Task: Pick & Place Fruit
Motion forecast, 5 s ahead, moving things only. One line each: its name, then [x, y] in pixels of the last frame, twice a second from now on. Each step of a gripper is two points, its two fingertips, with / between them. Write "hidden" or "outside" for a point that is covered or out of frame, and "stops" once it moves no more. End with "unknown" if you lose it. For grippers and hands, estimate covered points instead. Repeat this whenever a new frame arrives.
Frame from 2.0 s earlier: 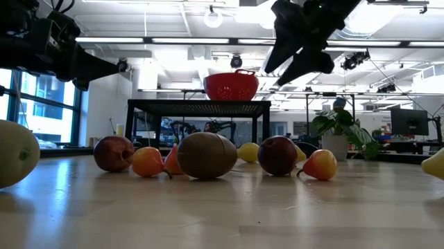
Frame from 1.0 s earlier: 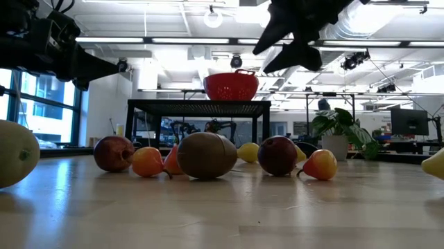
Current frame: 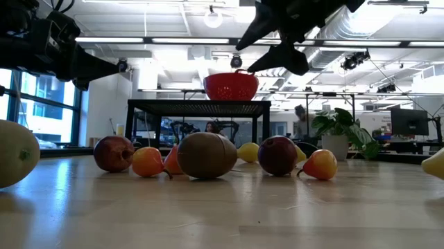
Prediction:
robot's right gripper: [237, 50]/[248, 70] [248, 66]/[260, 84] [262, 82]/[274, 96] [247, 65]/[258, 82] [239, 55]/[250, 73] [239, 55]/[250, 73] [237, 53]/[248, 72] [236, 52]/[247, 70] [234, 49]/[244, 67] [235, 51]/[245, 68] [246, 66]/[256, 81]

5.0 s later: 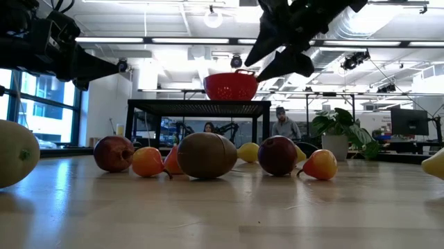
robot's right gripper: [246, 66]/[256, 81] [258, 80]/[271, 93] [271, 94]/[285, 103] [276, 110]/[291, 118] [245, 101]/[258, 112] [267, 105]/[277, 109] [277, 111]/[291, 114] [274, 130]/[291, 131] [276, 155]/[292, 153] [277, 159]/[294, 156] [277, 160]/[294, 157]

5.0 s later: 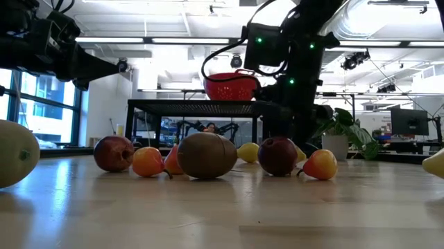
yellow lemon: [292, 154] [292, 154] [291, 149] [289, 145] [261, 74] [242, 36] [236, 47] [230, 59] [231, 67] hidden hidden
robot's right gripper: [277, 160]/[294, 157] [279, 159]/[291, 157] [279, 159]/[291, 157] [274, 146]/[286, 147] [245, 72]/[255, 85] [233, 4]/[239, 21] [234, 19]/[242, 30] [222, 53]/[231, 60] [224, 65]/[233, 70] [226, 80]/[235, 83] [226, 86]/[235, 89]

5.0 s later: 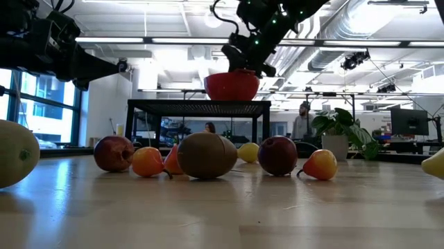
robot's right gripper: [226, 86]/[235, 89] [225, 86]/[234, 88] [225, 85]/[234, 88] [226, 86]/[235, 88] [225, 80]/[237, 83] [233, 35]/[242, 41] [263, 40]/[266, 44] [270, 41]/[270, 41] [272, 60]/[272, 60] [279, 77]/[279, 77] [279, 72]/[279, 72]

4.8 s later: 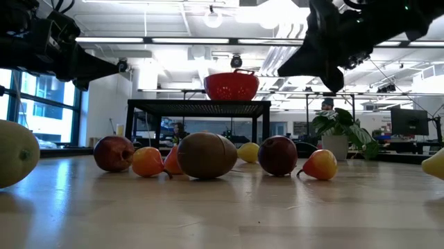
robot's right gripper: [278, 72]/[278, 72] [279, 72]/[279, 72] [279, 72]/[279, 72] [277, 73]/[277, 73] [271, 62]/[271, 62] [253, 58]/[253, 58] [231, 44]/[231, 44] [230, 42]/[230, 42] [237, 46]/[240, 57] [246, 49]/[247, 64] [260, 85]/[257, 98]

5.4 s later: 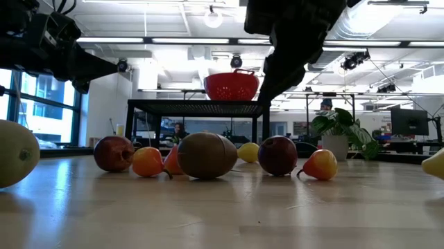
dark red pomegranate: [277, 156] [277, 156] [277, 156] [277, 156] [277, 156] [277, 156] [277, 156] [275, 147] [259, 97] [243, 48] [230, 9]
robot's right gripper: [262, 95]/[259, 105] [257, 100]/[256, 107] [267, 114]/[263, 121] [271, 138]/[265, 141] [279, 164]/[271, 163] [279, 164]/[272, 163] [278, 163]/[272, 163] [275, 152]/[270, 153] [246, 76]/[246, 87] [226, 0]/[229, 16] [220, 6]/[227, 17]

